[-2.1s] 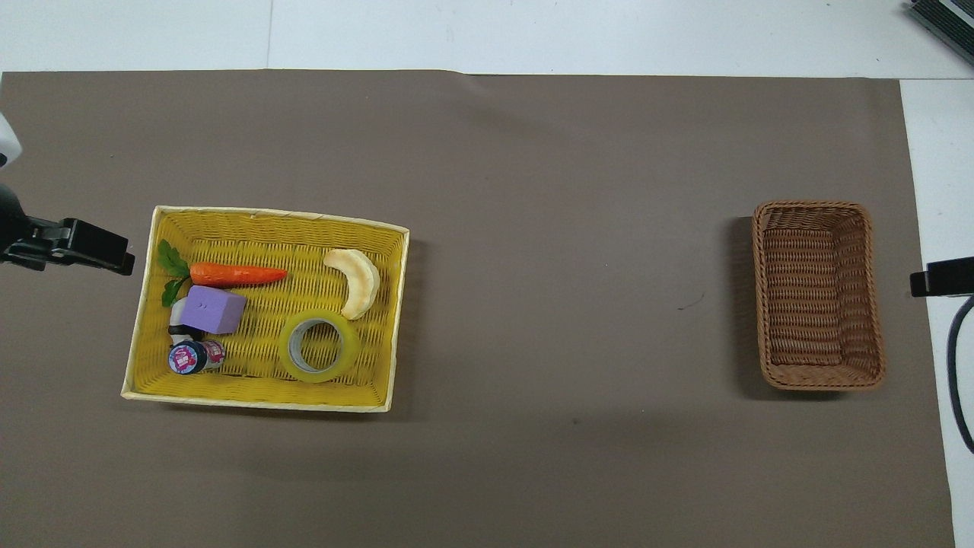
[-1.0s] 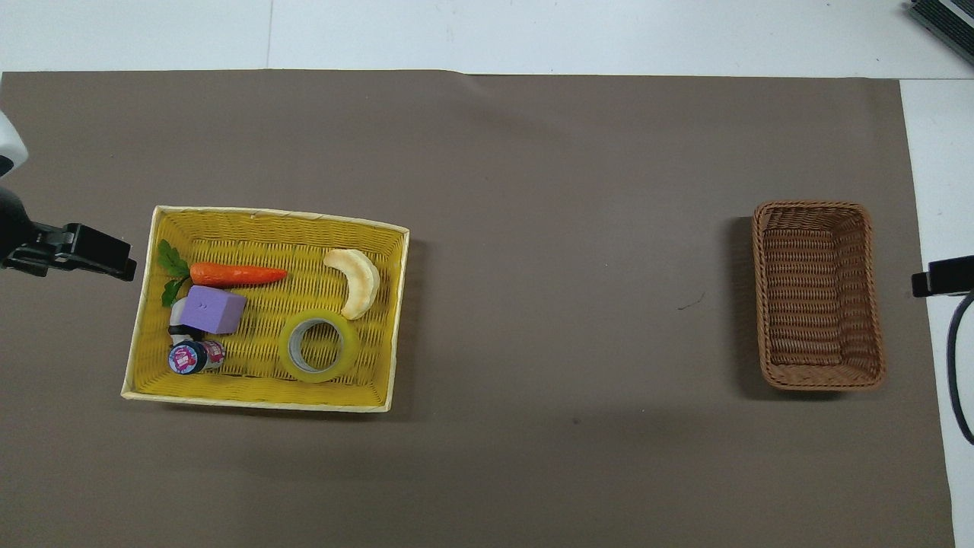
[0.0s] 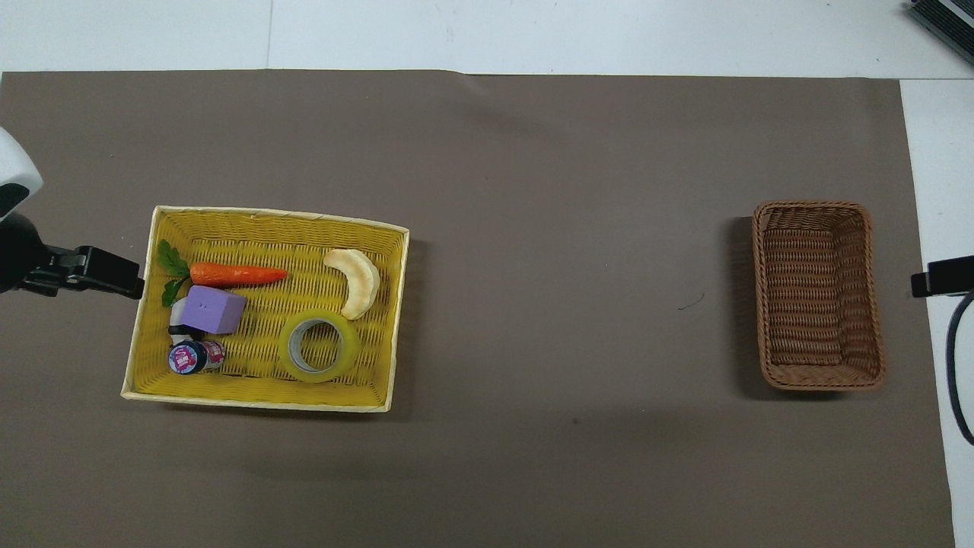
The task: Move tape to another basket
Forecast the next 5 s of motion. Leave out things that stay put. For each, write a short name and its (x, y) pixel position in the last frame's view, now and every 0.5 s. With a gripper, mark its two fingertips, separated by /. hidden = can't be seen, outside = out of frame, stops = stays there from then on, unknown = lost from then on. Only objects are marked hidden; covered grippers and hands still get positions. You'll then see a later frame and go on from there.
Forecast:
yellow tape roll: (320, 346) (320, 346) (320, 346) (320, 346) (319, 343) (301, 323) (271, 299) (297, 301) (396, 313) (494, 327) (539, 334)
robot's left gripper: (135, 288)/(54, 286) (189, 291)/(115, 302) (264, 314)/(205, 327) (303, 338)/(249, 348) (303, 347)/(286, 350) (285, 328)/(272, 331) (246, 306)/(232, 309) (258, 308)/(243, 311) (371, 320)/(356, 324) (474, 333)/(459, 339) (517, 339)/(502, 344)
robot's right gripper: outside/(920, 286) outside/(920, 286) outside/(920, 286) outside/(920, 286) outside/(920, 286) outside/(920, 286) outside/(917, 286) (885, 275)/(815, 275) (691, 251)/(629, 240) (615, 260)/(567, 237) (603, 288)/(561, 278)

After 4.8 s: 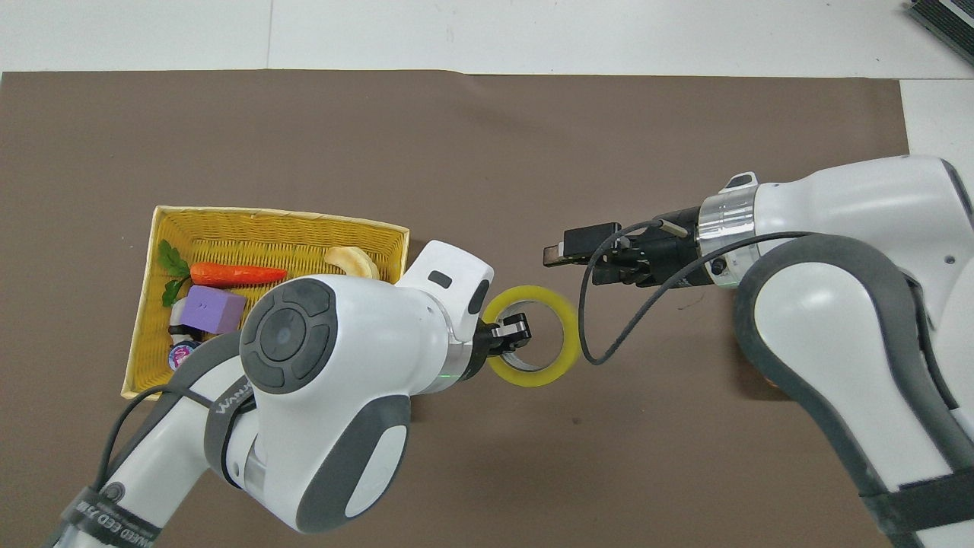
yellow tape roll: (531, 335) (546, 334) (576, 333) (592, 328) (617, 317) (689, 292) (803, 295) (848, 292) (855, 282) (837, 276) (824, 284)
robot's left gripper: (508, 342)/(493, 347) (524, 340)/(508, 345) (553, 339)/(538, 344) (563, 341)/(547, 347) (591, 314)/(542, 341) (500, 270)/(447, 317) (349, 237)/(294, 273) (231, 243)/(164, 251) (139, 268)/(59, 259) (118, 267)/(33, 261) (113, 263)/(26, 259)
robot's right gripper: (593, 275)/(549, 258) (615, 300)/(579, 297) (617, 318)/(586, 320) (600, 323)/(584, 325) (601, 320)/(596, 320) (664, 291)/(664, 291) (775, 295)/(775, 295) (823, 294)/(823, 294) (835, 286)/(835, 286) (830, 282)/(821, 286) (833, 282)/(808, 291)

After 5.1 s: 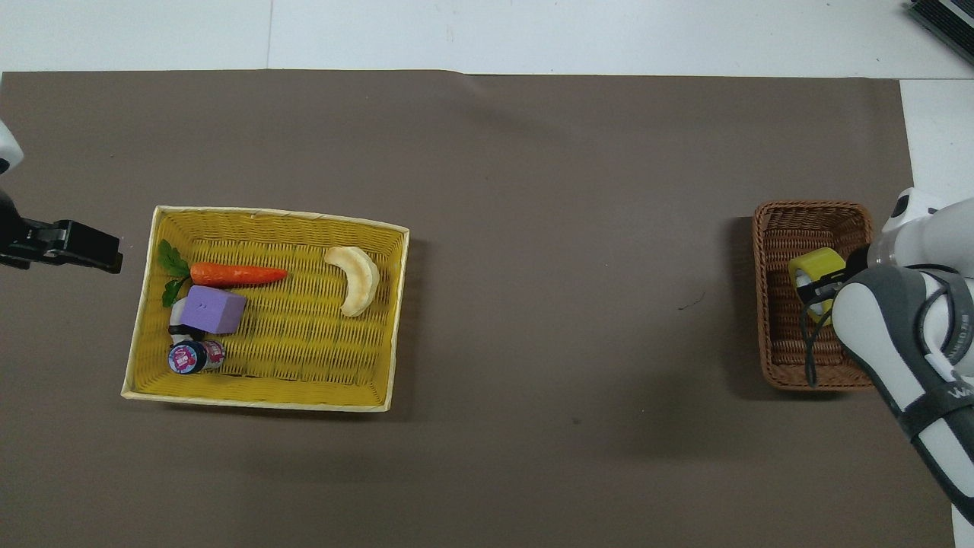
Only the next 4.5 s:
yellow tape roll: (822, 285) (803, 276) stops
robot's left gripper: (112, 262)/(25, 258) (76, 259)/outside stops
robot's right gripper: (835, 282)/(804, 293) (841, 278)/(789, 293) (856, 262)/(801, 275) (888, 249)/(819, 251) outside/(917, 271) outside/(961, 281) outside outside/(970, 315) outside/(934, 315) outside/(937, 302)

